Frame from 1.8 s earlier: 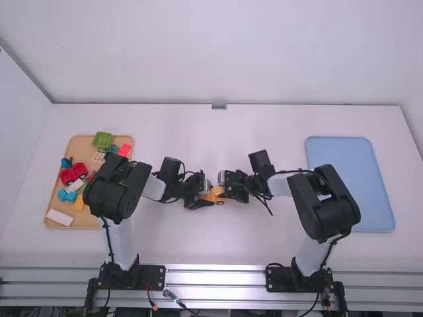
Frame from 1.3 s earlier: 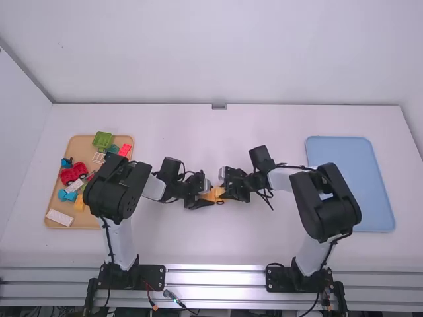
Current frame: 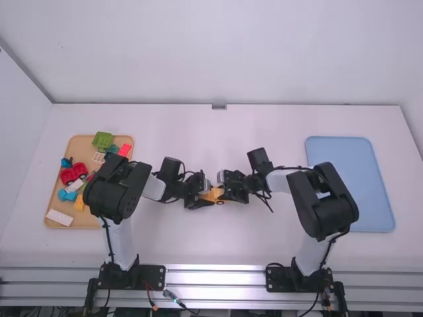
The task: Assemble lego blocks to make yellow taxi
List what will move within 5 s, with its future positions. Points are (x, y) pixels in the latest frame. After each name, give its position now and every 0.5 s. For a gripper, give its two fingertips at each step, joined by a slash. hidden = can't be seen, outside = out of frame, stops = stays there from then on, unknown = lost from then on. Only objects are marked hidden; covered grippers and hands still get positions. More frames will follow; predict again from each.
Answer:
robot's right gripper: (218, 197)/(218, 190) (218, 197)/(218, 189) (219, 197)/(218, 190) (218, 200)/(218, 186) (218, 199)/(218, 186) (218, 194)/(219, 188) (218, 194)/(218, 188) (216, 196)/(216, 188) (215, 202)/(216, 185) (221, 188)/(221, 186) (218, 193)/(218, 193)

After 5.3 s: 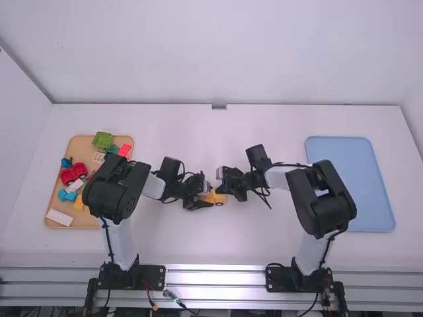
robot's left gripper: (213, 189)/(213, 205) (212, 189)/(213, 204) (212, 189)/(213, 204) (213, 189)/(213, 205) (213, 186)/(213, 205) (212, 182)/(213, 205) (208, 182)/(210, 205) (181, 160)/(187, 182) (124, 144)/(147, 154) (101, 161)/(127, 165) (109, 172)/(127, 174)
robot's right gripper: (217, 191)/(217, 191) (216, 192)/(216, 192) (216, 193)/(216, 193) (222, 193)/(221, 188) (229, 183)/(231, 159) (229, 175)/(239, 155) (233, 171)/(245, 152) (235, 170)/(248, 151) (251, 156)/(269, 139) stops

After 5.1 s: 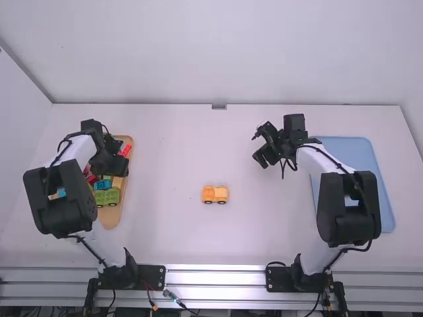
robot's left gripper: (110, 172)/(127, 174) (112, 176)/(127, 177) (111, 179)/(125, 180) (108, 183)/(120, 183) (112, 182)/(122, 182) (114, 184)/(124, 185) stops

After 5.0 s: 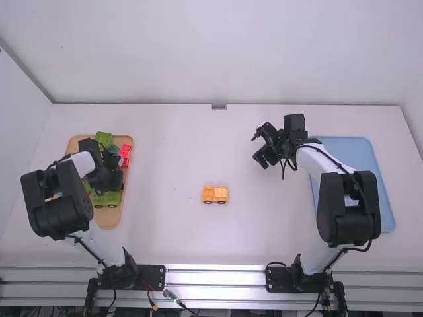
small yellow brick: hidden hidden (151, 168) (194, 181) (193, 192) stops
robot's left gripper: (115, 187)/(122, 187) (116, 174)/(123, 175) (145, 168)/(150, 172) (188, 177)/(189, 184) (188, 189)/(188, 196) (186, 182)/(187, 203) (187, 177)/(188, 200) (189, 167)/(190, 191) (190, 180)/(194, 202) (187, 181)/(190, 203) (189, 183)/(191, 199)
robot's right gripper: (254, 157)/(271, 140) (238, 151)/(252, 132) (226, 148)/(240, 131) (243, 151)/(260, 135) (249, 151)/(269, 135) (249, 151)/(269, 135) (249, 151)/(269, 135) (249, 151)/(268, 135) (244, 159)/(258, 138) (240, 178)/(250, 154) (236, 186)/(243, 161)

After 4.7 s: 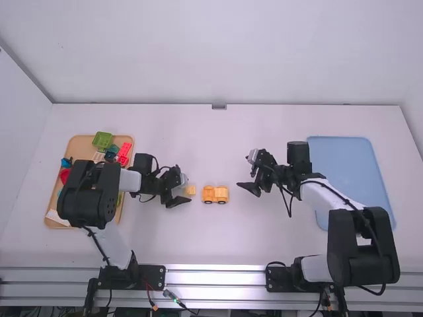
small yellow brick: (190, 191) (190, 191) (190, 190) (190, 189) (189, 180) (199, 190) (204, 190) (206, 190) stops
robot's left gripper: (188, 181)/(191, 200) (189, 185)/(190, 197) (189, 187)/(190, 195) (189, 188)/(190, 195) (187, 178)/(189, 185) (198, 186)/(198, 194) (203, 186)/(203, 194) (205, 184)/(205, 191) (208, 186)/(208, 194) stops
robot's right gripper: (238, 183)/(246, 158) (236, 187)/(243, 161) (235, 188)/(241, 162) (235, 187)/(241, 162) (228, 193)/(232, 167) (223, 201)/(225, 176) (217, 204)/(218, 179) (216, 203)/(218, 181) (216, 203)/(217, 183) (216, 201)/(216, 186) (216, 201)/(216, 187)

